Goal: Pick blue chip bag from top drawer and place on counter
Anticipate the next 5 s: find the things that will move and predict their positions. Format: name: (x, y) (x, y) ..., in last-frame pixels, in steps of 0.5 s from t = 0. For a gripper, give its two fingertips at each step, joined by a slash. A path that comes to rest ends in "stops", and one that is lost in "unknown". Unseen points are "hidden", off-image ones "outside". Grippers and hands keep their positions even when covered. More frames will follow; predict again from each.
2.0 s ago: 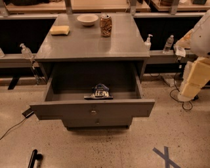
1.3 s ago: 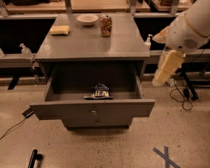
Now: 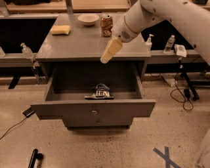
blue chip bag: (99, 93) (99, 93) (99, 93) (99, 93) (99, 93) (99, 93) (99, 93) (100, 93) (100, 93) (101, 88) (106, 80)
robot gripper: (104, 61)/(113, 31) (94, 65)/(113, 41) (85, 70)/(112, 54) (85, 71)/(115, 57) (86, 78)/(116, 67) (88, 89)/(117, 81) (87, 94)/(116, 88) (90, 93)/(108, 90) (96, 92)/(102, 90) (101, 84)/(105, 82) (106, 75)/(111, 73)

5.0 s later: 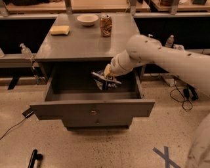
blue chip bag: (106, 80) (112, 75) (116, 72) (122, 62) (118, 51) (116, 43) (116, 38) (115, 39) (116, 45) stops
robot gripper: (106, 75)/(111, 73) (110, 69)/(115, 68) (114, 67)/(119, 65) (121, 57)/(125, 54) (118, 47)/(121, 45) (116, 39)/(119, 37) (116, 35)/(119, 33) (115, 36)/(118, 34) (110, 38)/(120, 33) (105, 42)/(122, 31) (106, 34)/(126, 22)

